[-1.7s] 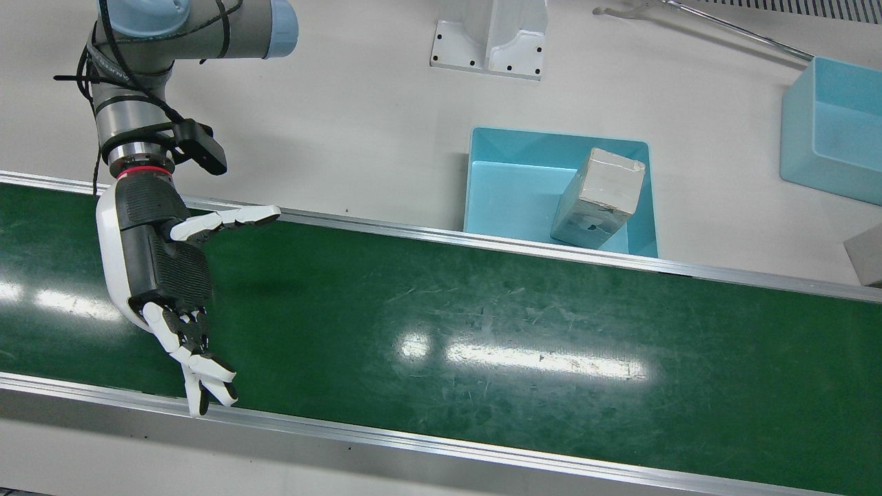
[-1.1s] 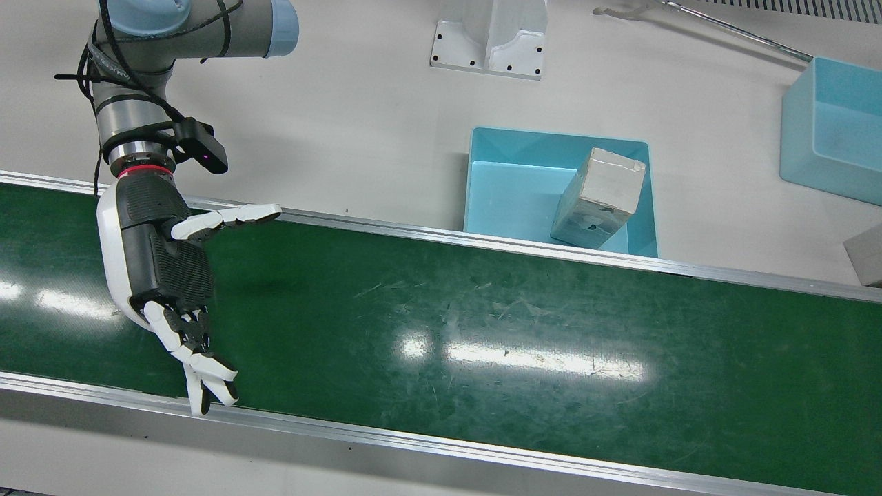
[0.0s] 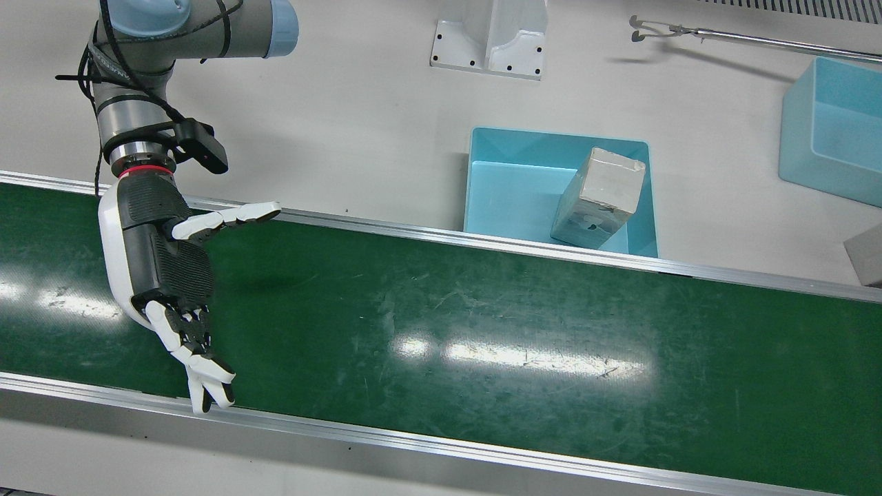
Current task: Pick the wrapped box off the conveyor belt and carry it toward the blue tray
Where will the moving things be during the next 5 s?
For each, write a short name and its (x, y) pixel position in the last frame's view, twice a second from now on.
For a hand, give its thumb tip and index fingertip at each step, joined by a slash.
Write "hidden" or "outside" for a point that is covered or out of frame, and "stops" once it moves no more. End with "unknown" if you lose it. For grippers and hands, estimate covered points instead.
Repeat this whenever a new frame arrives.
large plastic-wrapped box: hidden hidden hidden hidden hidden hidden hidden hidden (879, 391) (871, 392) (860, 390)
empty blue tray: (846, 132) (846, 132) (778, 125) (693, 116) (618, 109) (593, 113) (568, 116) (553, 113) (547, 107) stops
blue tray holding a box: (560, 196) (560, 196) (559, 196) (558, 198) (556, 199) (551, 205) stops
small plastic-wrapped box: (599, 198) (599, 198) (599, 200) (599, 203) (597, 207) (594, 216) (590, 225) (591, 223) (594, 215) stops
metal grabber pole with claw: (750, 39) (842, 71) (816, 95) (758, 117) (710, 135) (702, 138) (695, 141) (694, 144) (701, 139) (726, 87) (741, 55)
five-fingered robot hand: (278, 208)/(233, 378) (308, 203)/(275, 362) (316, 200)/(288, 357) (318, 198)/(292, 354) (319, 196)/(296, 352) (318, 198)/(294, 351) (316, 200)/(293, 349) (311, 202)/(285, 351) (304, 204)/(274, 355) stops

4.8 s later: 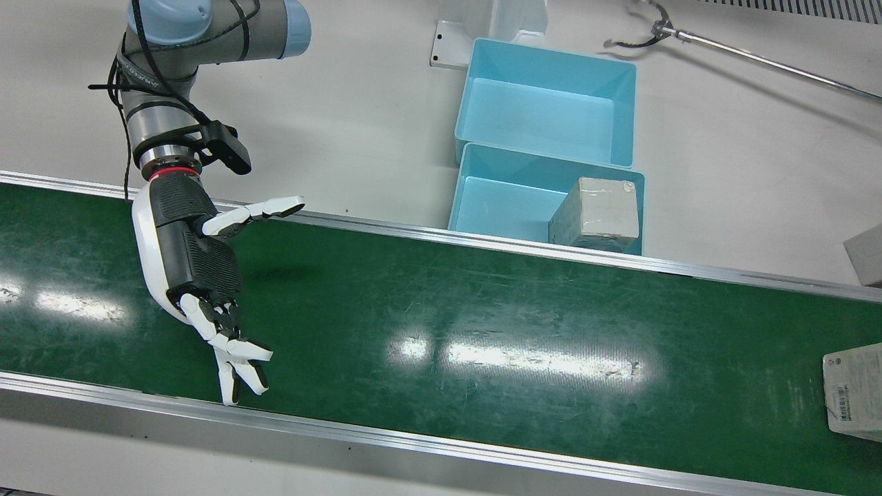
large plastic-wrapped box: (865, 393) (851, 385) (836, 378) (816, 372) (794, 367) (771, 363) (735, 358) (699, 353) (662, 348) (626, 343) (590, 338)

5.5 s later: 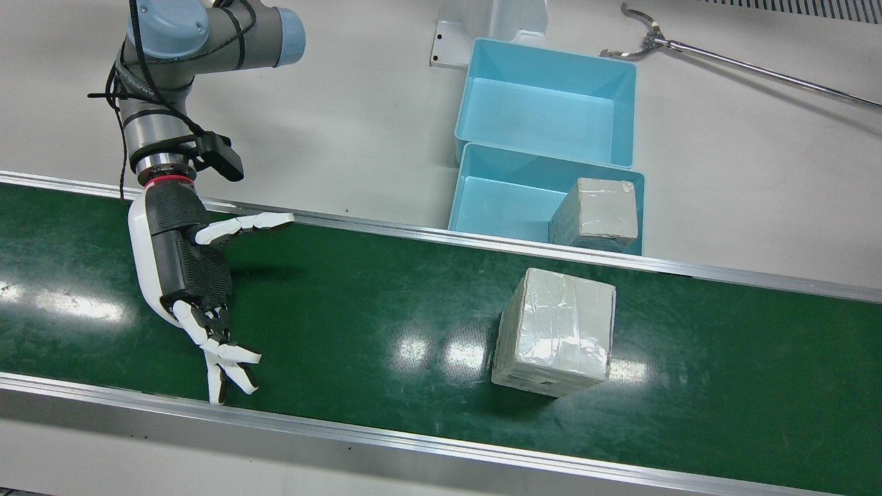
large plastic-wrapped box: (554, 332) (520, 327) (486, 321) (447, 317) (409, 312) (371, 307) (335, 303) (301, 298) (267, 293) (233, 288) (222, 279)
five-fingered robot hand: (292, 218)/(259, 358) (291, 216)/(258, 360) (288, 219)/(251, 362) (261, 223)/(207, 365) (261, 221)/(207, 363) (262, 218)/(207, 360) (262, 218)/(207, 358) (261, 221)/(206, 359) (260, 225)/(205, 359) (258, 231)/(205, 358) (250, 230)/(213, 332)

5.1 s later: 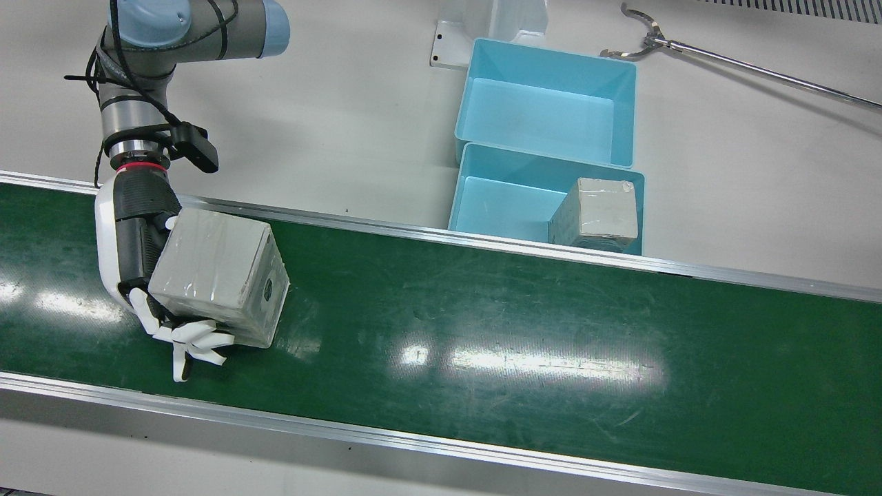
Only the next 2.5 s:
large plastic-wrapped box: (219, 277) (293, 250) (430, 199) (543, 152) (578, 148) (590, 163)
five-fingered robot hand: (248, 230)/(215, 325) (287, 206)/(275, 292) (402, 154)/(417, 239) (511, 113)/(541, 196) (555, 99)/(594, 196) (582, 89)/(633, 216)

